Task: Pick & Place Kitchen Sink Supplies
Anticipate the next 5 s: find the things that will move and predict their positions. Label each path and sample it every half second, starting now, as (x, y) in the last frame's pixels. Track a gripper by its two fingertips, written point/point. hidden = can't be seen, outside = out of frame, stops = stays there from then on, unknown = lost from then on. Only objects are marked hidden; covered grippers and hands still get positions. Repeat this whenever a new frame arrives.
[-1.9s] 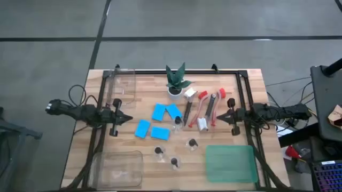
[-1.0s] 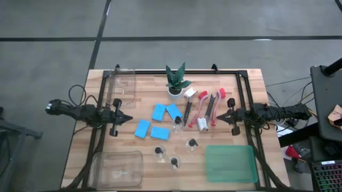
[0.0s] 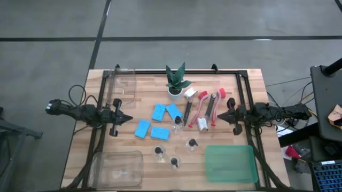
red dish brush: (217, 106) (217, 106) (217, 106) (217, 106) (217, 106) (217, 106) (221, 107) (226, 108) (228, 117) (228, 131) (229, 148)
robot's right gripper: (217, 116)/(217, 116) (215, 115)/(214, 115) (212, 109)/(216, 106) (214, 108)/(220, 107) (216, 104)/(222, 104) (217, 101)/(222, 101) (218, 102)/(220, 102) (222, 104)/(223, 103) (221, 108)/(222, 107) (220, 128)/(221, 128) (220, 147)/(221, 146)

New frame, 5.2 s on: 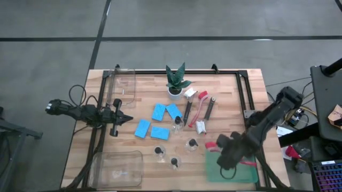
red dish brush: (230, 155) (231, 162) (230, 161) (229, 161) stops
black brush with white bristles: (206, 116) (206, 116) (206, 116) (206, 116) (206, 116) (206, 116) (206, 116) (206, 117) (210, 118) (217, 118) (224, 121)
robot's right gripper: (223, 155)/(224, 154) (224, 160)/(225, 159) (225, 160)/(227, 158) (224, 158)/(227, 154) (215, 138)/(222, 135) (209, 115)/(218, 114) (206, 111)/(213, 112) (207, 111)/(214, 112) (208, 113)/(213, 113) (212, 114)/(214, 113) (216, 114)/(219, 112)

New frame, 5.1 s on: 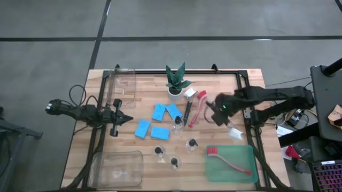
black brush with white bristles: (225, 122) (238, 146) (234, 160) (232, 163) stops
robot's right gripper: (218, 118)/(221, 116) (229, 142)/(232, 139) (226, 158)/(228, 154) (225, 160)/(226, 156) (224, 161)/(226, 157) (222, 161)/(226, 155) (213, 144)/(220, 139) (209, 114)/(217, 113) (200, 99)/(207, 100) (196, 109)/(203, 108) (197, 109)/(202, 108)

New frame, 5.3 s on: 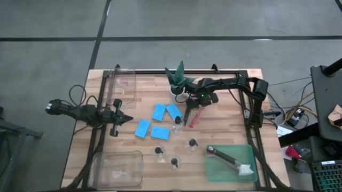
red dish brush: (199, 108) (201, 108) (205, 108) (213, 115) (224, 133) (233, 151) (234, 156) stops
robot's right gripper: (198, 108)/(203, 107) (200, 107)/(201, 106) (204, 107)/(205, 106) (210, 107)/(211, 107) (219, 128)/(220, 127) (229, 152)/(229, 151) (231, 155)/(231, 153) (230, 157)/(231, 154) (230, 161)/(231, 153) (218, 143)/(222, 138) (206, 120)/(212, 118)

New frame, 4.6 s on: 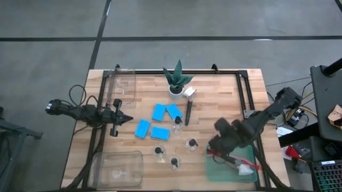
black brush with white bristles: (189, 105) (189, 105) (189, 105) (189, 105) (189, 105) (189, 105) (189, 105) (189, 105) (190, 105) (193, 107) (202, 109)
robot's right gripper: (216, 139)/(222, 135) (204, 117)/(211, 115) (193, 103)/(202, 101) (188, 109)/(195, 107) (184, 109)/(191, 107) (186, 110)/(192, 108) (186, 113)/(192, 110) (186, 113)/(193, 111) (185, 115)/(192, 113) (191, 116)/(194, 115) (202, 116)/(204, 114)

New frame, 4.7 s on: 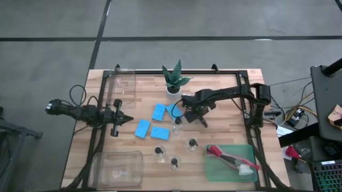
black brush with white bristles: (194, 108) (208, 110) (215, 129) (222, 149) (229, 168) stops
robot's right gripper: (197, 117)/(199, 115) (213, 117)/(215, 114) (231, 135)/(233, 133) (240, 163)/(242, 159) (238, 171)/(239, 167) (238, 174)/(240, 165) (224, 150)/(228, 142) (222, 124)/(223, 123) (222, 116)/(222, 116) (220, 117)/(220, 117) (223, 113)/(223, 113)

